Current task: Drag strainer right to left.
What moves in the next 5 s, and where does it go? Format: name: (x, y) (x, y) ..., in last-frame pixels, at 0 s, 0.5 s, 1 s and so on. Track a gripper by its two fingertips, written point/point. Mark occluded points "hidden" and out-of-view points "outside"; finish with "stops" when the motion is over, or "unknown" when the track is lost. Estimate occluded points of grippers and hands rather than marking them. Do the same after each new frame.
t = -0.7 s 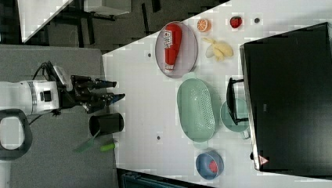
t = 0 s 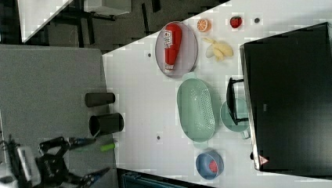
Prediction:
green oval strainer: (196, 110) (196, 110) (196, 110) (196, 111) (194, 111) (186, 113) (177, 114) (167, 114) (157, 113) (150, 113) (144, 113)
black robot gripper: (96, 140)/(110, 168) (130, 125)/(141, 151) (164, 110)/(172, 133) (188, 104)/(193, 125) (198, 108)/(201, 129) (190, 109)/(193, 129) (179, 109)/(181, 129) (168, 109)/(169, 128) (157, 106)/(157, 127) (150, 106)/(151, 125) (142, 106)/(144, 123)

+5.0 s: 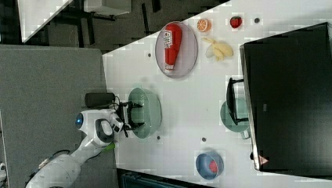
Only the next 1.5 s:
green oval strainer: (144, 113) (142, 114) (139, 115) (137, 116)
black robot gripper: (143, 106)/(145, 123) (135, 104)/(138, 121) (128, 103)/(132, 120) (120, 101)/(125, 118)

